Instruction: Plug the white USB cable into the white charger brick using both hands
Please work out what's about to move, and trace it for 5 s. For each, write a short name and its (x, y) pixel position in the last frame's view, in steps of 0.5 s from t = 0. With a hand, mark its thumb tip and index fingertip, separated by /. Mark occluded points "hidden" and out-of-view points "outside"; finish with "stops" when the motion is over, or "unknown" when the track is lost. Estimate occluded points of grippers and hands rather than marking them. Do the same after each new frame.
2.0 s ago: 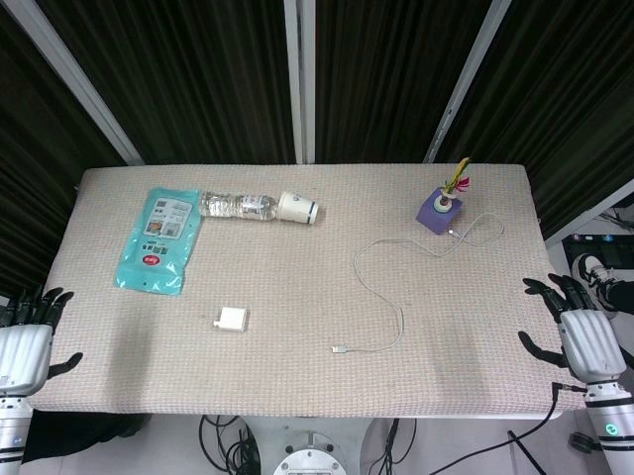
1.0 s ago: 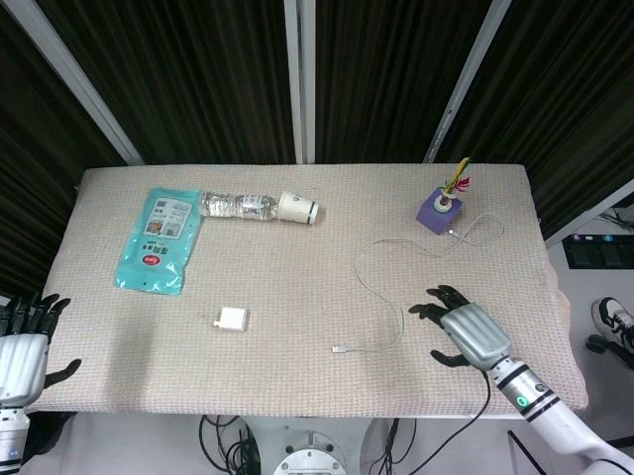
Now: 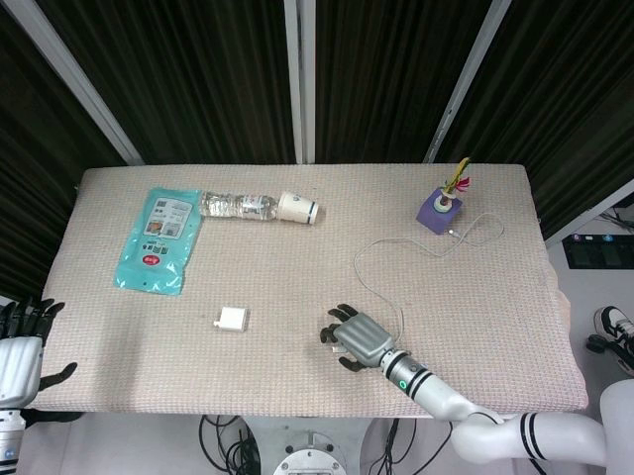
left robot hand: (76, 364)/(64, 304) (78, 363)/(67, 303) (79, 362)/(69, 302) (79, 362)/(69, 302) (80, 362)/(70, 302) (82, 362)/(72, 303) (82, 362)/(72, 303) (81, 362)/(72, 303) (81, 361)/(72, 302) (92, 352)/(87, 293) (164, 327)/(173, 277)
right robot hand: (340, 359)/(323, 341) (348, 367)/(331, 349) (354, 362)/(339, 347) (350, 361)/(341, 350) (352, 360)/(344, 350) (349, 361)/(342, 352) (349, 361)/(342, 352) (348, 361)/(342, 352) (348, 360)/(341, 351) (352, 346)/(345, 336) (383, 301)/(378, 291)

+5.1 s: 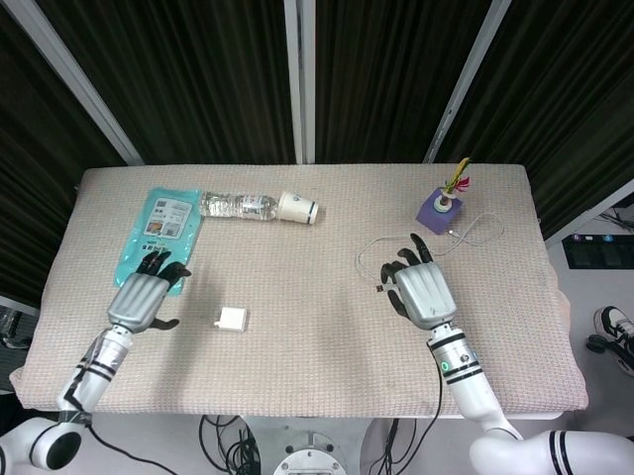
white charger brick: (232, 319) (232, 319) (232, 318) (234, 317) (242, 305) (255, 278) (258, 270) (263, 265) (266, 263) (265, 262) (267, 257)
white USB cable: (423, 246) (424, 246) (425, 246) (425, 246) (423, 246) (417, 243) (407, 237) (402, 235) stops
left robot hand: (178, 322)/(190, 274) (212, 327)/(222, 292) (225, 330)/(234, 302) (230, 328)/(236, 303) (239, 317)/(241, 292) (254, 292)/(252, 266) (256, 284)/(256, 257) (261, 279)/(261, 252) (263, 277)/(264, 250) (262, 276)/(263, 249) (262, 270)/(264, 245)
right robot hand: (389, 292)/(384, 282) (398, 292)/(393, 282) (401, 293)/(397, 284) (402, 294)/(398, 285) (386, 293)/(382, 284) (350, 288)/(344, 279) (308, 279)/(303, 271) (298, 272)/(294, 263) (292, 269)/(288, 260) (289, 267)/(286, 259) (288, 266)/(286, 257)

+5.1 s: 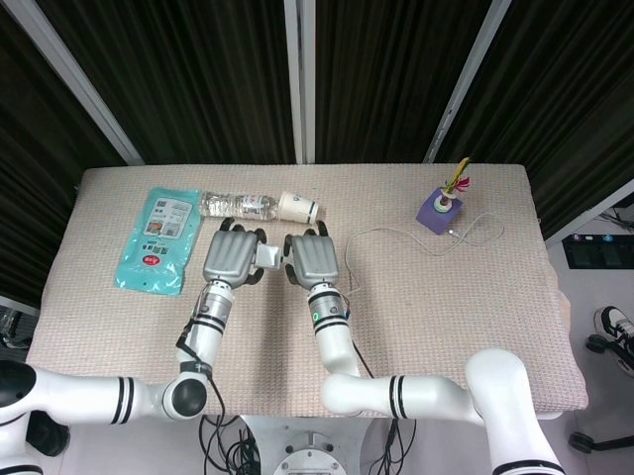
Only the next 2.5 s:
white charger brick: (267, 256) (267, 255) (268, 257) (262, 261) (256, 273) (259, 285)
left robot hand: (263, 269)/(265, 243) (263, 268)/(265, 242) (266, 271)/(266, 245) (259, 274)/(261, 248) (243, 281)/(245, 248) (229, 283)/(232, 240)
right robot hand: (287, 265)/(286, 256) (286, 264)/(284, 255) (284, 264)/(284, 255) (291, 272)/(289, 241) (324, 282)/(318, 218) (356, 281)/(349, 216)

